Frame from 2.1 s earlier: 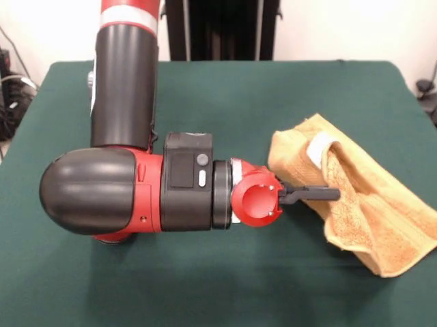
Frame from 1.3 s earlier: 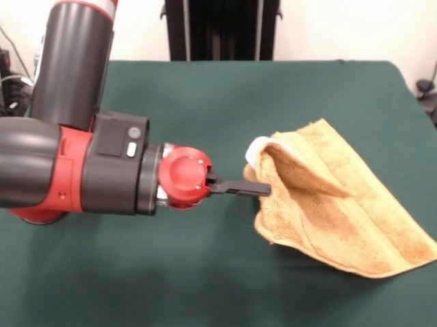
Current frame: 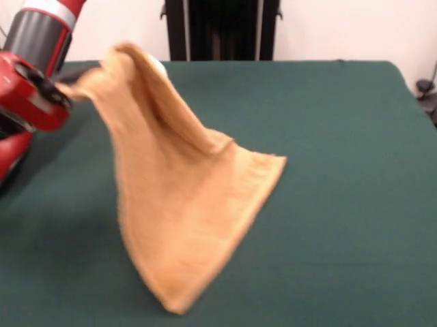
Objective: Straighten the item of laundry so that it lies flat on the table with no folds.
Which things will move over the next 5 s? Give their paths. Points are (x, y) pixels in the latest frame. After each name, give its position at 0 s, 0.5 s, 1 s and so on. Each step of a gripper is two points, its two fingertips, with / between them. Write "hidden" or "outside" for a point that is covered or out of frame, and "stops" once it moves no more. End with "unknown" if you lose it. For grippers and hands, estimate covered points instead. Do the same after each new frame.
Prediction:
orange towel: (179, 177) (128, 198) stops
gripper: (109, 78)/(109, 78) (55, 32)/(55, 32) (58, 36)/(58, 36) (86, 68)/(86, 68) (158, 214)/(158, 214) (225, 231)/(225, 231) (173, 179)/(173, 179) (84, 99)/(84, 99) (71, 83)/(71, 83) (124, 122)/(124, 122) (123, 134)/(123, 134)

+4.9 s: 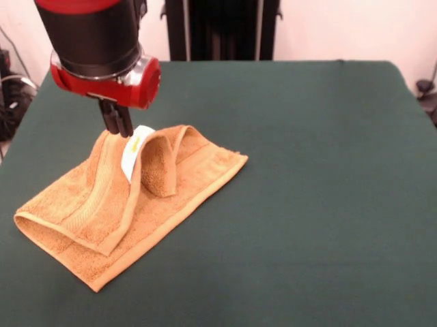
gripper: (123, 132)/(123, 132) (121, 140)/(121, 140) (123, 146)/(123, 146) (121, 146)/(121, 146) (118, 145)/(118, 145) (135, 151)/(110, 142) (135, 151)/(111, 142) (154, 156)/(128, 147) (179, 174)/(154, 166) (201, 198)/(174, 190) (190, 192)/(164, 183)

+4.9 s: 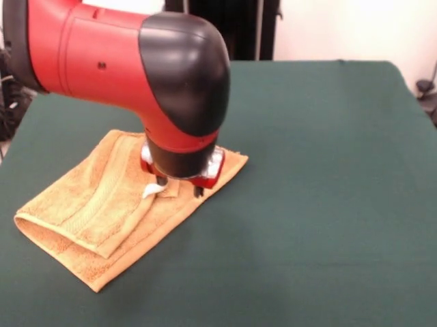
gripper: (195, 196)/(169, 188) (133, 156)/(106, 146) (66, 158)/(40, 146) (86, 188)/(61, 177) (97, 187)/(71, 175) (96, 167)/(70, 155) (135, 165)/(106, 154) (167, 171)/(136, 161) (143, 174)/(116, 165) (118, 169)/(94, 159) (129, 174)/(105, 165)

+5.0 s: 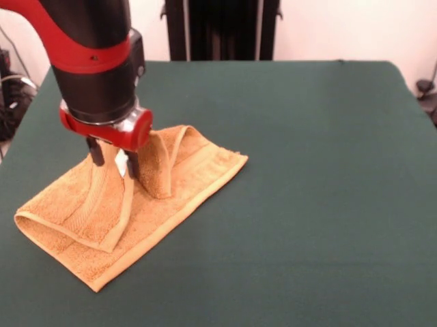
gripper: (129, 174)/(105, 165) (154, 181)/(129, 172) (157, 197)/(132, 188) (147, 196)/(122, 188) (138, 195)/(114, 186) (139, 195)/(115, 187) (157, 202)/(133, 194) (162, 204)/(139, 196) (162, 204)/(139, 196) (150, 200)/(150, 200) (149, 198)/(149, 198)

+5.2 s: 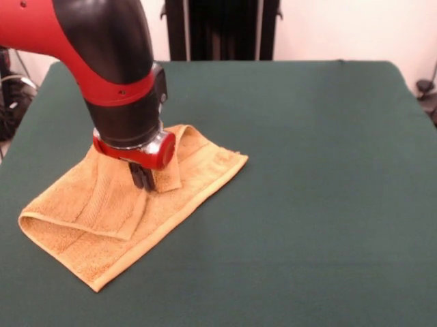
orange towel: (128, 198) (124, 188) (125, 181) stops
gripper: (145, 187)/(145, 187) (108, 133)/(108, 133) (36, 85)/(36, 85) outside (1, 98)/(1, 98) (15, 168)/(15, 168) (43, 200)/(43, 200) (56, 201)/(56, 201) (61, 163)/(61, 163) (16, 75)/(16, 75) (3, 78)/(3, 78)

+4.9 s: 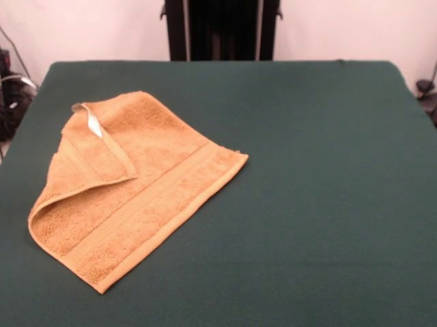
orange towel: (126, 182) (126, 182) (126, 182) (126, 182) (124, 181) (122, 180) (112, 178) (100, 177) stops
gripper: outside (34, 134)/(34, 134) (100, 178)/(100, 178) (121, 188)/(121, 188) (115, 189)/(115, 189) (113, 189)/(113, 189) (82, 163)/(82, 163) (1, 95)/(1, 95) outside outside outside

